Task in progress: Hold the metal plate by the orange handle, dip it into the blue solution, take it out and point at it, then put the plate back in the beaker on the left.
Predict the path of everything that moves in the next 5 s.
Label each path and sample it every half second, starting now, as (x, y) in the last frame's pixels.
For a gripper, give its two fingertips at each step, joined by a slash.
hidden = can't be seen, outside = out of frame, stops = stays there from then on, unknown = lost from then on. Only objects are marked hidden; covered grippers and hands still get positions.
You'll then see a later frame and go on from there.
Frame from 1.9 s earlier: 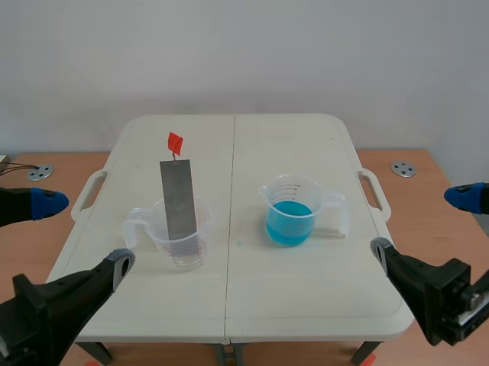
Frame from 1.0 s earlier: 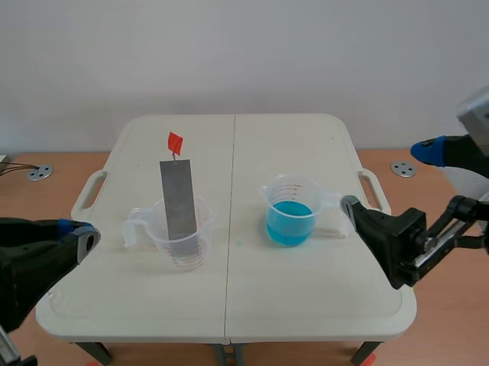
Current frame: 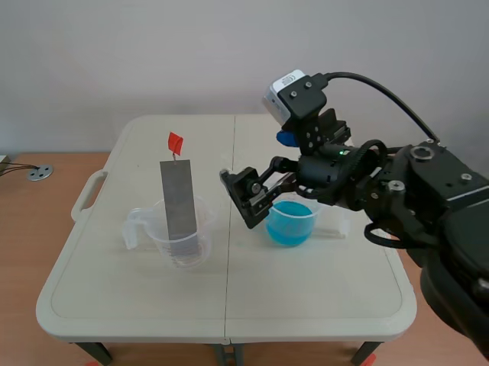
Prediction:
metal plate with orange handle: (180, 202) (180, 202) (180, 202) (180, 202) (178, 203) (172, 204) (161, 198) (162, 188) (177, 165) (199, 130) (264, 107)
robot's right gripper: (228, 173)/(280, 139) (179, 160)/(229, 128) (144, 173)/(194, 140) (139, 175)/(188, 139) (151, 163)/(176, 145) (163, 153)/(164, 152) (144, 151)/(145, 150) (151, 144)/(152, 143) (172, 113)/(173, 112) (195, 64)/(197, 62) (272, 34)/(274, 32)

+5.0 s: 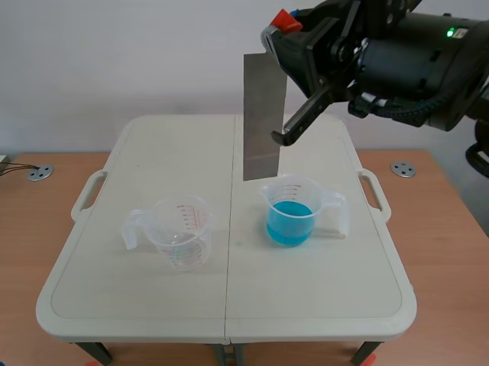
metal plate with orange handle: (264, 107) (321, 96) (322, 101) (315, 104) (315, 105) (314, 105) (314, 105) (314, 105) (313, 105) (309, 124) (298, 158)
robot's left gripper: outside (52, 230)/(52, 230) (156, 167)/(156, 167) (217, 161)/(217, 161) (252, 147)/(252, 147) (265, 160)/(265, 160) (261, 167)/(261, 167) (239, 168)/(239, 168) (118, 172)/(118, 172) (16, 246)/(16, 246) (7, 288)/(7, 288)
robot's right gripper: (272, 34)/(274, 32) (332, 23)/(334, 21) (334, 38)/(336, 37) (333, 39)/(334, 38) (329, 41)/(331, 40) (329, 42)/(331, 40) (329, 42)/(331, 40) (329, 42)/(331, 40) (329, 41)/(331, 40) (318, 61)/(319, 60) (307, 103)/(308, 102)

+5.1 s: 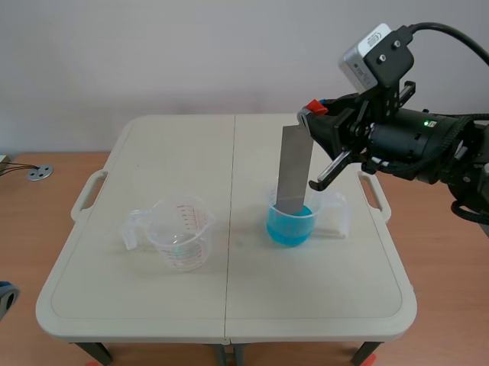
metal plate with orange handle: (295, 165) (290, 188) (298, 191) (298, 192) (297, 193) (297, 194) (297, 194) (297, 194) (297, 194) (297, 177) (300, 147)
robot's right gripper: (305, 112)/(306, 111) (298, 141)/(299, 140) (304, 145)/(305, 144) (304, 151)/(305, 150) (304, 151)/(305, 150) (304, 151)/(305, 151) (304, 151)/(305, 151) (304, 151)/(305, 151) (303, 150)/(304, 149) (305, 138)/(306, 137) (314, 97)/(315, 96)

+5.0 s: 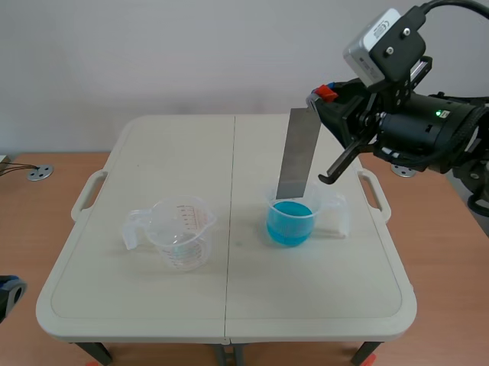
metal plate with orange handle: (300, 147) (301, 122) (303, 101) (304, 99) (304, 97) (304, 96) (303, 95) (303, 94) (290, 97) (254, 109) (214, 124)
robot's left gripper: (15, 287)/(15, 287) (44, 209)/(44, 209) (113, 160)/(113, 160) (187, 167)/(187, 167) (229, 162)/(229, 162) (262, 153)/(262, 153) (265, 152)/(265, 152) (199, 152)/(199, 152) (85, 156)/(85, 156) outside outside
robot's right gripper: (314, 97)/(315, 96) (316, 66)/(317, 65) (317, 37)/(319, 36) (318, 35)/(319, 34) (318, 29)/(319, 28) (318, 29)/(319, 28) (318, 29)/(319, 28) (317, 28)/(319, 27) (312, 30)/(313, 28) (255, 35)/(257, 33) (181, 27)/(182, 26)

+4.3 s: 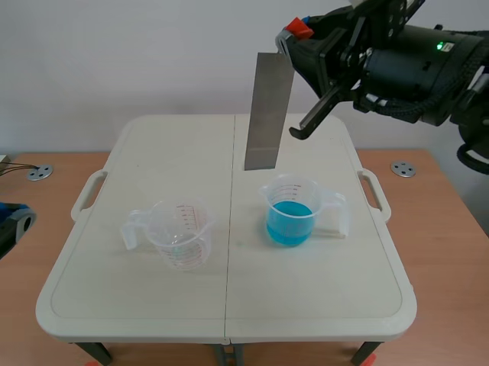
metal plate with orange handle: (270, 103) (230, 118) (190, 133) (150, 149) (162, 173) (175, 197) (175, 211) (163, 211) stops
robot's left gripper: (25, 212)/(25, 212) outside outside outside outside outside outside outside/(28, 324) outside/(33, 313) outside/(59, 241) (30, 171)/(95, 237)
robot's right gripper: (284, 37)/(286, 35) (212, 22)/(213, 21) (148, 36)/(149, 34) (142, 80)/(144, 79) (152, 119)/(154, 118) (175, 159)/(176, 158) (174, 174)/(189, 160) (158, 188)/(201, 148) (169, 184)/(220, 144) (273, 175)/(326, 135) (361, 214)/(425, 173)

